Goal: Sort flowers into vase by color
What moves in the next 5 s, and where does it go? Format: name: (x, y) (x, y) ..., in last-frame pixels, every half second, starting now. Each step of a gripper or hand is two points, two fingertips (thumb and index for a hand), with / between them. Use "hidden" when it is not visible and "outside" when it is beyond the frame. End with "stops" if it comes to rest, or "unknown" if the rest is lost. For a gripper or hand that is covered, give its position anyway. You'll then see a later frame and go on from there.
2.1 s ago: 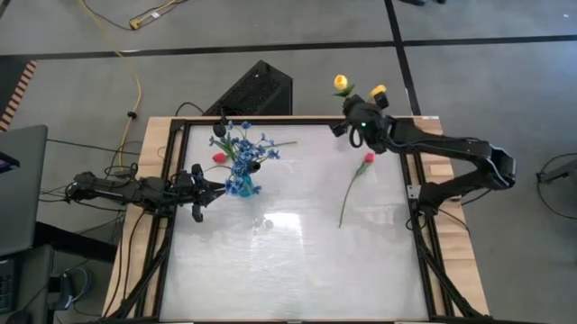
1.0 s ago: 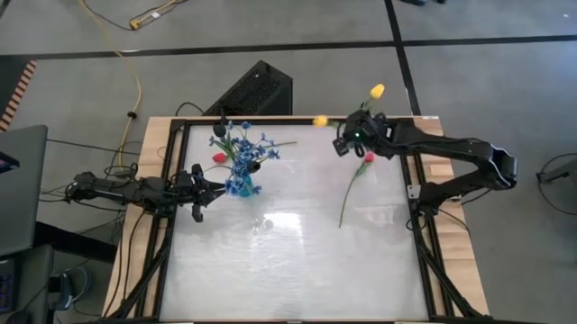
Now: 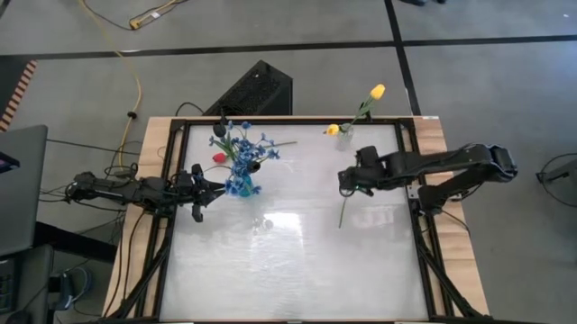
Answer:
red tulip: (355, 184) (355, 184) (355, 184) (355, 182) (359, 167) (371, 132) (342, 122) (362, 104) (366, 93) (361, 87) (355, 87)
robot's right gripper: (351, 172)/(361, 169) (347, 184)/(356, 182) (345, 186)/(354, 184) (350, 186)/(354, 186) (352, 169)/(352, 169) (364, 146)/(364, 146) (344, 137)/(344, 137) (355, 117)/(355, 117) (360, 101)/(360, 101) (353, 95)/(353, 95) (351, 92)/(351, 92)

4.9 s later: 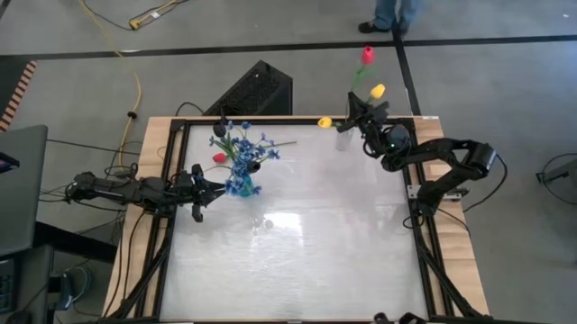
red tulip: (356, 86) (353, 89) (349, 95) (345, 105) stops
robot's right gripper: (350, 93)/(350, 93) (350, 94)/(350, 94) (347, 98)/(348, 97) (347, 103)/(352, 101) (346, 122)/(353, 118) (335, 152)/(341, 146) (292, 174)/(296, 167) (269, 121)/(273, 114) (297, 165)/(300, 158) (279, 177)/(283, 171) (264, 159)/(267, 154)

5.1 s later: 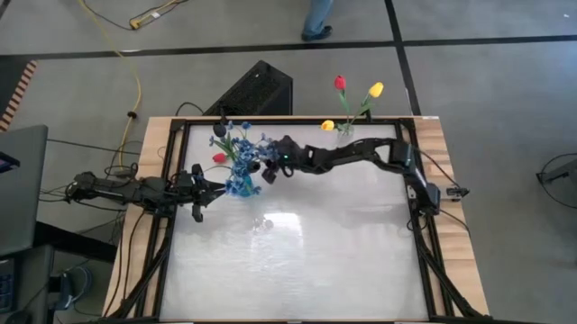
human hand: outside outside outside outside (313, 312)/(330, 315) (315, 306)/(332, 306) (317, 302)/(334, 301) (318, 304)/(335, 303) (318, 308)/(335, 307) (319, 310)/(335, 310) (319, 314)/(334, 314)
robot's right gripper: (261, 158)/(264, 154) (253, 157)/(257, 150) (259, 159)/(264, 151) (276, 153)/(280, 145) (289, 141)/(293, 133) (293, 147)/(295, 138) (294, 146)/(295, 139) (296, 150)/(298, 145) (293, 147)/(294, 141) (293, 149)/(295, 144) (293, 153)/(295, 148)

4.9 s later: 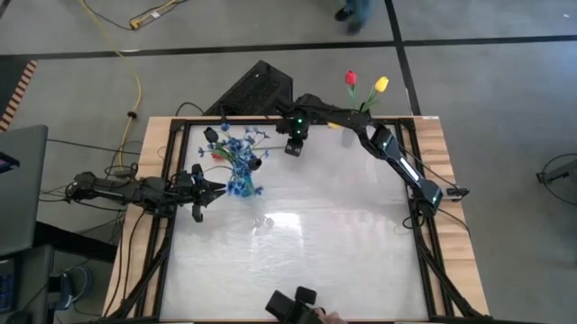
red tulip: (249, 151) (249, 151) (249, 151) (249, 151) (248, 151) (248, 151) (248, 151) (247, 150) (245, 147) (243, 145) (244, 140)
human hand: (319, 312)/(335, 312) (314, 314)/(327, 314) (310, 312)/(324, 312) (299, 313)/(313, 315) (296, 311)/(310, 317) (299, 309)/(312, 315) (295, 312)/(309, 314) (291, 314)/(305, 312) (287, 316)/(302, 305) (286, 316)/(302, 306) (288, 318)/(303, 311)
robot's right gripper: (293, 150)/(295, 146) (292, 155)/(293, 151) (294, 151)/(294, 149) (283, 152)/(284, 144) (274, 148)/(279, 137) (270, 153)/(273, 142) (270, 153)/(272, 146) (271, 150)/(271, 149) (267, 148)/(267, 148) (266, 146)/(266, 145) (267, 141)/(267, 141)

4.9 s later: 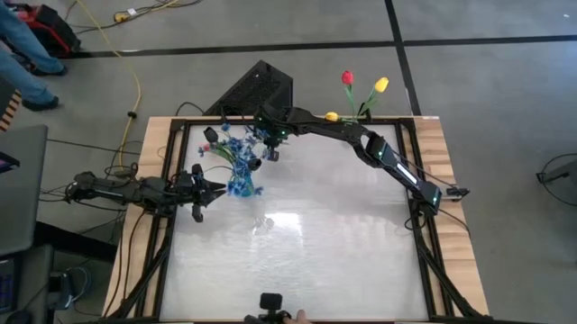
red tulip: (242, 143) (259, 132) (283, 143) (303, 178) (318, 215) (320, 217) (322, 213) (324, 210) (336, 166) (349, 123) (362, 79)
robot's right gripper: (264, 143)/(264, 143) (276, 131)/(276, 131) (311, 141)/(311, 141) (336, 182)/(336, 182) (337, 228)/(338, 226) (327, 233)/(333, 223) (325, 232)/(331, 224) (331, 219)/(331, 219) (332, 178)/(332, 178) (346, 133)/(346, 133) (356, 100)/(356, 100)

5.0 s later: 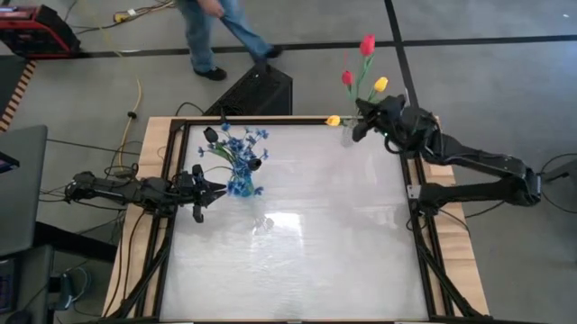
red tulip: (362, 79) (376, 81) (373, 85) (366, 91) (362, 98) (358, 104) stops
robot's right gripper: (356, 100)/(356, 100) (368, 98)/(368, 98) (361, 99)/(361, 98) (358, 102)/(358, 102) (356, 109)/(356, 109) (352, 119)/(355, 117) (355, 123)/(361, 120) (337, 160)/(340, 154) (317, 196)/(318, 190) (299, 195)/(299, 194) (326, 172)/(326, 172)

